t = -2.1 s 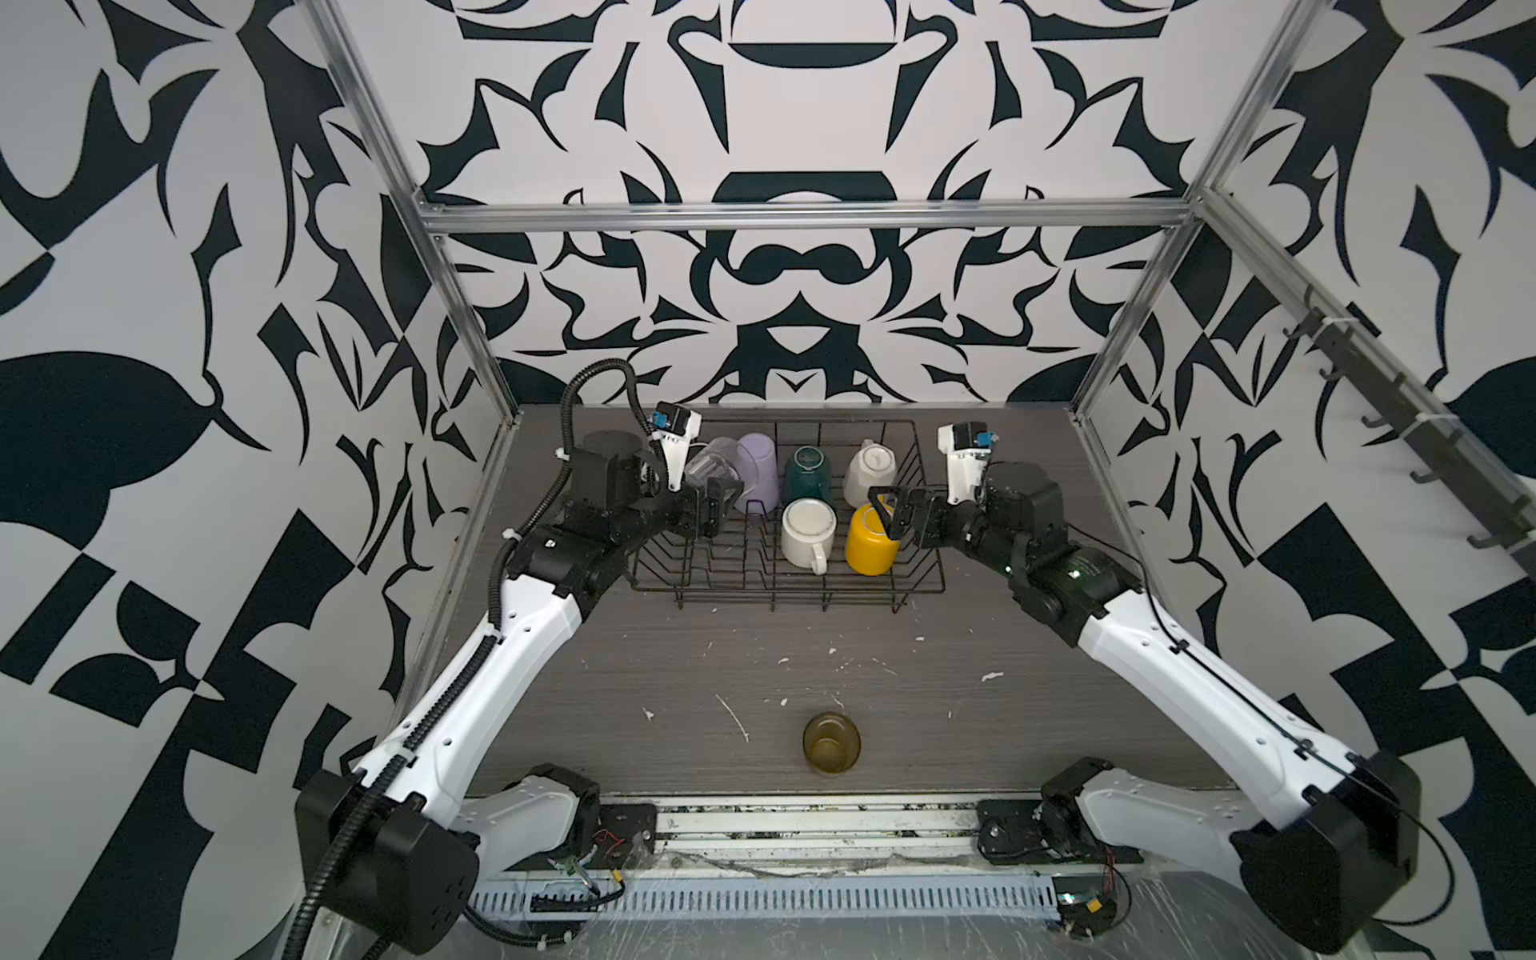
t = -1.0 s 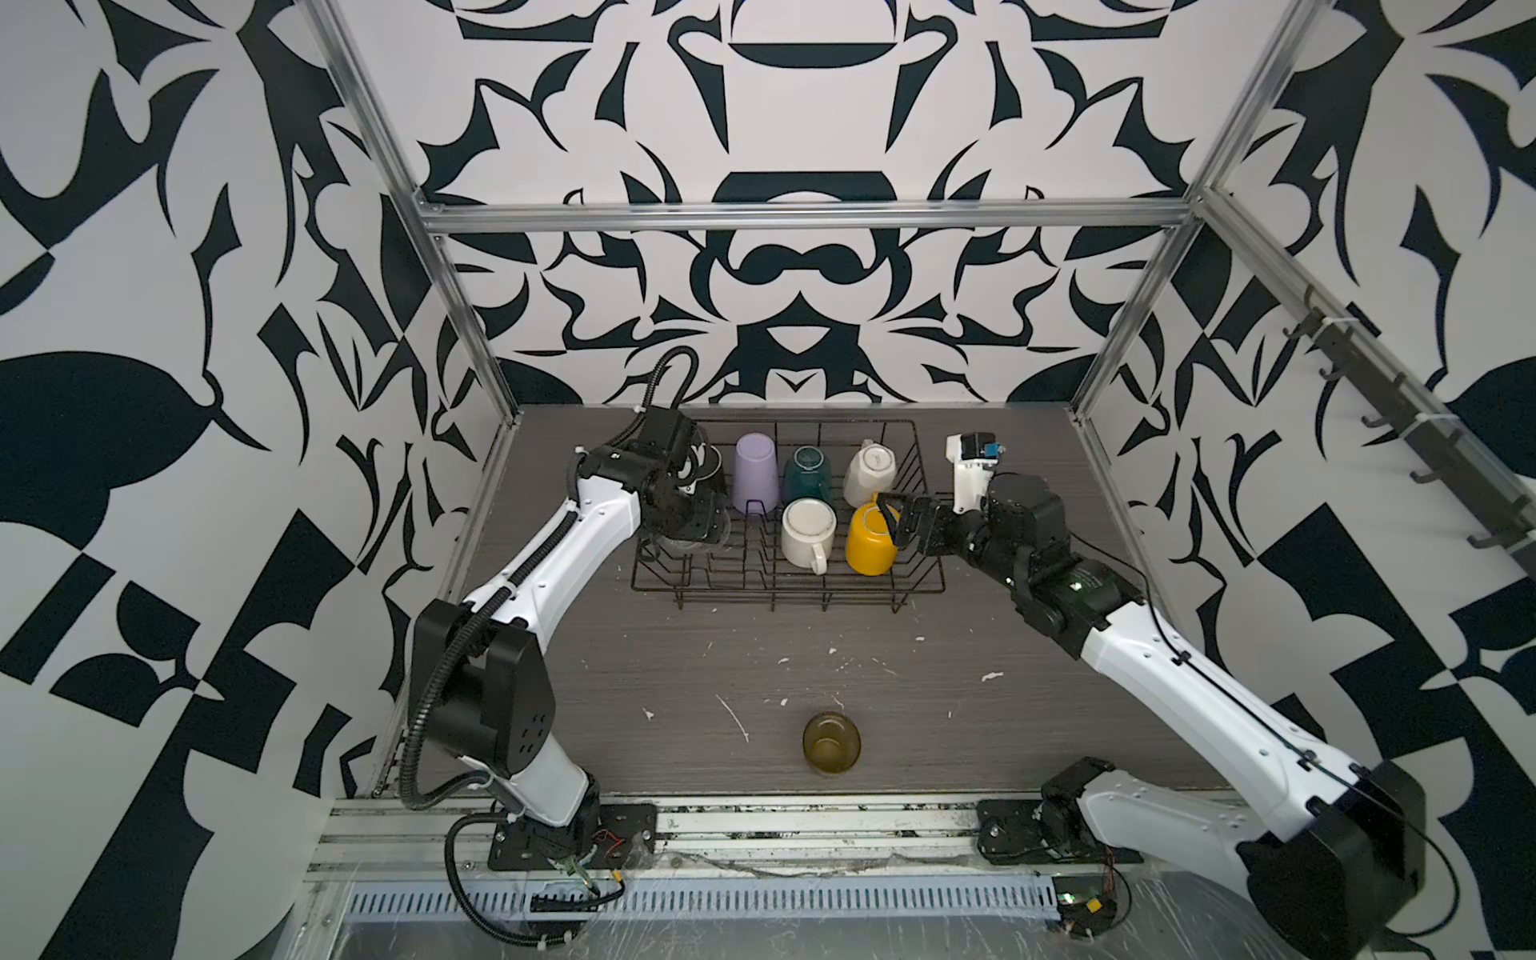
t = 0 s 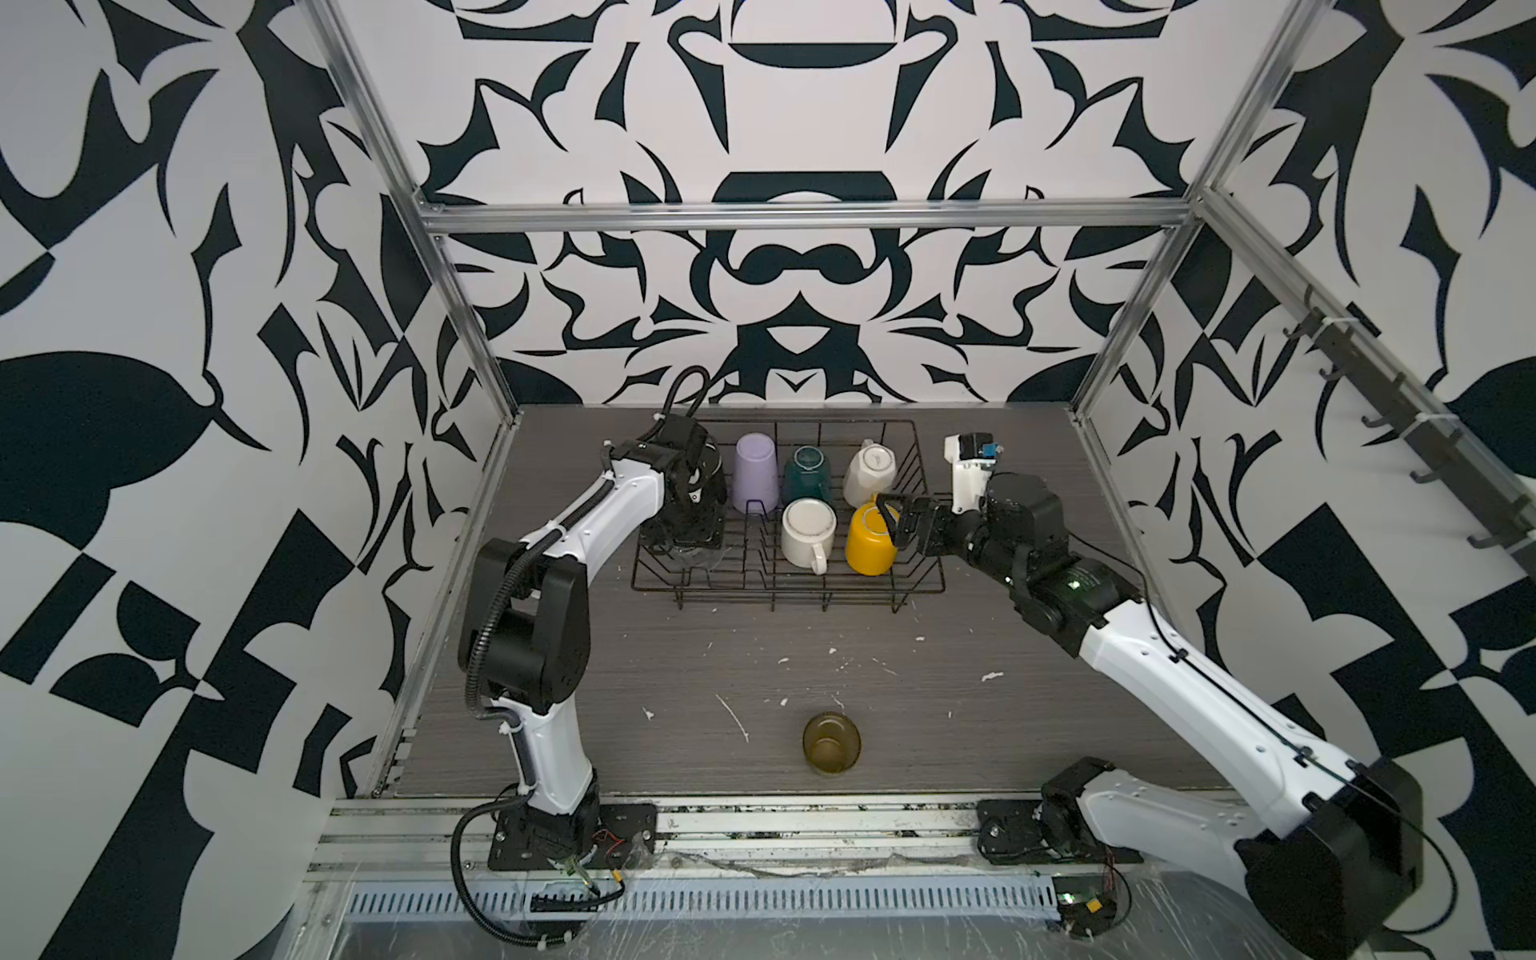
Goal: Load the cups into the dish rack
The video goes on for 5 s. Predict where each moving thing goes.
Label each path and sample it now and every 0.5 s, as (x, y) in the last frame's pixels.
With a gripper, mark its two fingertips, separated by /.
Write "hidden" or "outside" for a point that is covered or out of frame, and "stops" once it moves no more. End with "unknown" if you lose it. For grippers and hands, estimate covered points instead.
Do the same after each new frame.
amber textured cup: (830, 742) (830, 742) (830, 742) (830, 742) (830, 742) (830, 742) (830, 742) (830, 742) (828, 740) (825, 711) (846, 592)
left gripper: (713, 540)/(672, 530) (715, 530)/(674, 518) (718, 511)/(694, 489) (719, 513)/(706, 482) (739, 511)/(718, 480) (737, 506)/(715, 476) (714, 498)/(697, 469) (697, 497)/(678, 466) (693, 499)/(674, 468) (694, 505)/(678, 471) (709, 531)/(710, 489)
right gripper: (895, 538)/(878, 497) (894, 546)/(877, 507) (880, 560)/(864, 524) (876, 569)/(859, 535) (876, 571)/(859, 538) (873, 596)/(853, 565) (866, 692)/(837, 666) (866, 752)/(842, 723) (852, 755)/(828, 724) (849, 727)/(827, 698) (882, 616)/(859, 587)

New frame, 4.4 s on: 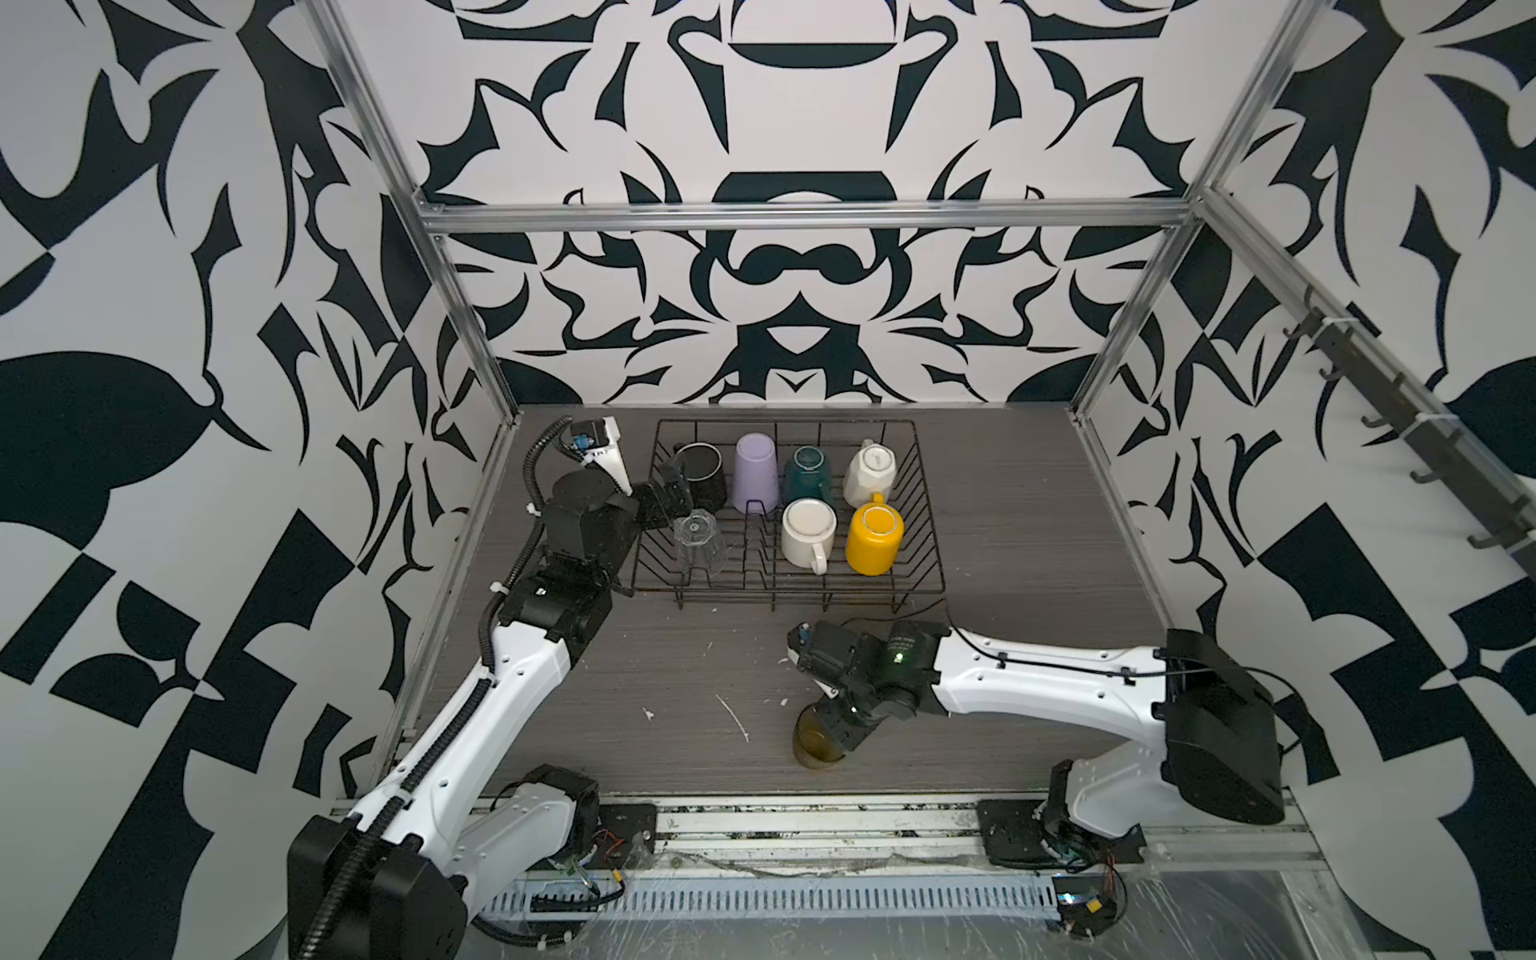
amber textured cup: (821, 734) (842, 616) (854, 521) (828, 521) (803, 521) (779, 528) (764, 533) (757, 533) (754, 531) (751, 528) (746, 490)
left gripper: (691, 499)/(672, 468) (706, 526)/(704, 485) (721, 549)/(730, 500) (740, 556)/(735, 507) (758, 563)/(739, 513) (762, 567)/(742, 512) (762, 569)/(744, 510) (764, 567)/(744, 509) (766, 559)/(743, 513) (766, 554)/(739, 516) (761, 514)/(734, 490)
right gripper: (842, 749)/(821, 720) (876, 638)/(853, 609) (897, 549)/(875, 520) (869, 543)/(855, 515) (841, 538)/(835, 509) (816, 542)/(813, 512) (800, 545)/(798, 514) (793, 543)/(791, 512) (791, 542)/(787, 508) (792, 540)/(785, 504) (893, 521)/(859, 480)

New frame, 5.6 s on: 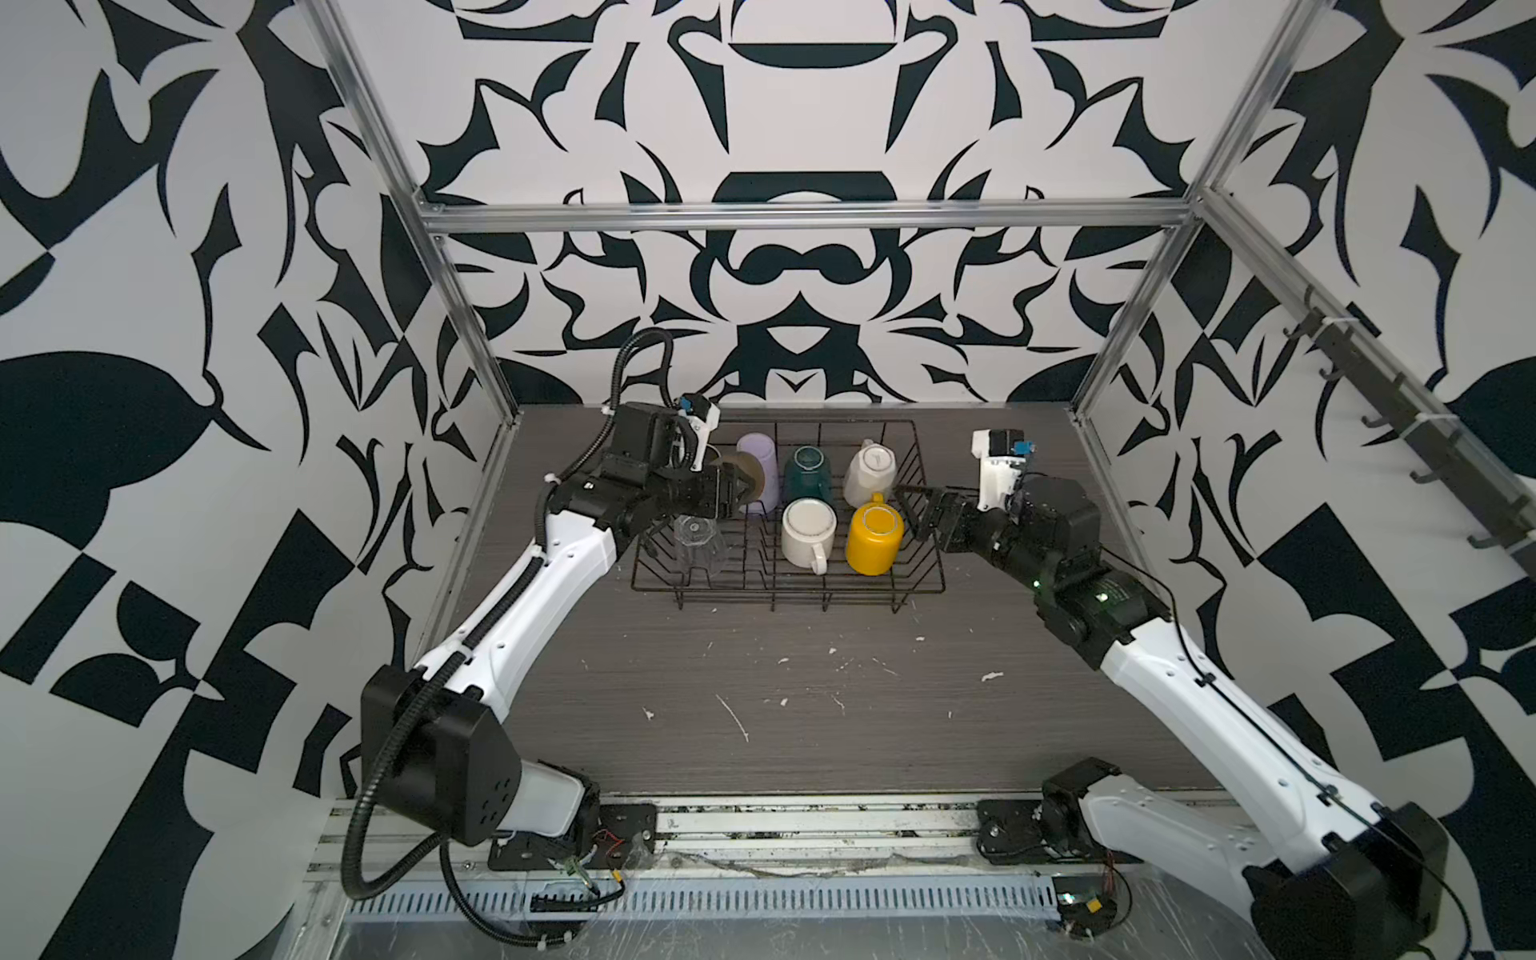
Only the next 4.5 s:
amber textured cup: (732, 480) (737, 497) (746, 521) (751, 540) stops
left gripper: (751, 492)/(727, 470) (756, 511)/(732, 490) (763, 530)/(732, 518) (770, 545)/(734, 535) (777, 543)/(733, 533) (764, 537)/(723, 520) (680, 533)/(618, 533) (602, 552)/(521, 576) (609, 547)/(531, 565) (614, 542)/(540, 554)
right gripper: (917, 535)/(898, 492) (917, 535)/(898, 492) (917, 535)/(898, 492) (917, 535)/(898, 492) (917, 537)/(898, 494) (915, 542)/(896, 500) (943, 559)/(937, 523) (972, 600)/(974, 571) (968, 579)/(1010, 565) (965, 559)/(1044, 559)

